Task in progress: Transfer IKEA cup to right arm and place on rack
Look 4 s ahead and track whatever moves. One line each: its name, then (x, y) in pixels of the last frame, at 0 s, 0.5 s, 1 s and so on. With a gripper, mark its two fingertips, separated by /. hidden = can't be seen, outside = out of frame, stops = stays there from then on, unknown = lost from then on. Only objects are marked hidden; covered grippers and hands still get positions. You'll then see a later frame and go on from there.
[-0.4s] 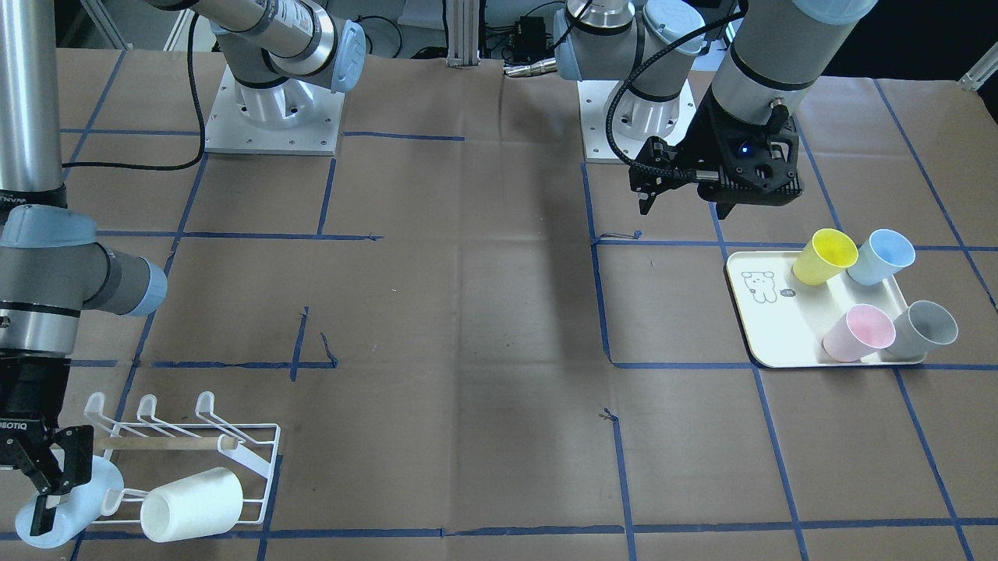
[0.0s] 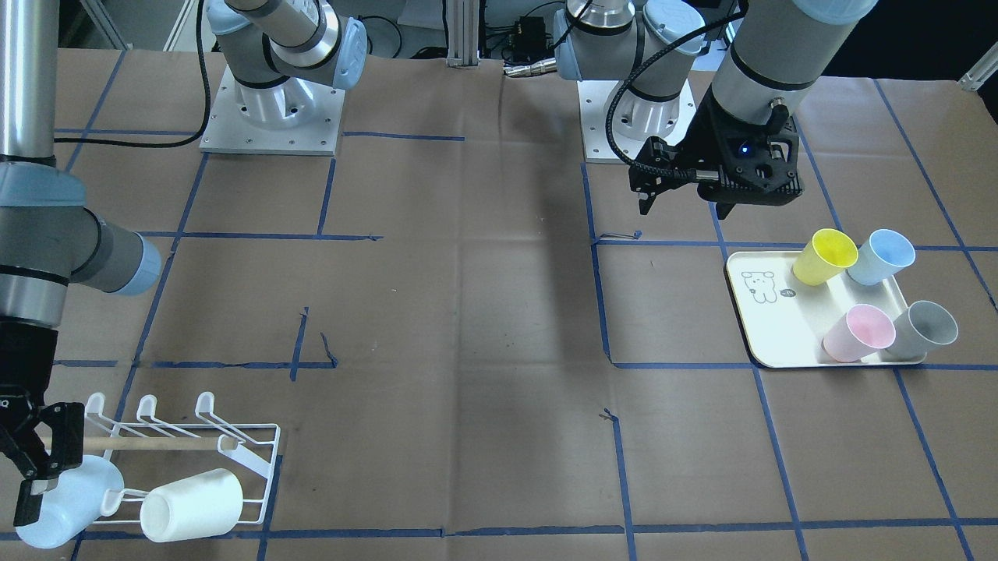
robot's right gripper: (22, 522)/outside (85, 480)/outside (171, 384)/(78, 392) (245, 271)/(157, 269) (276, 196)/(192, 195) stops

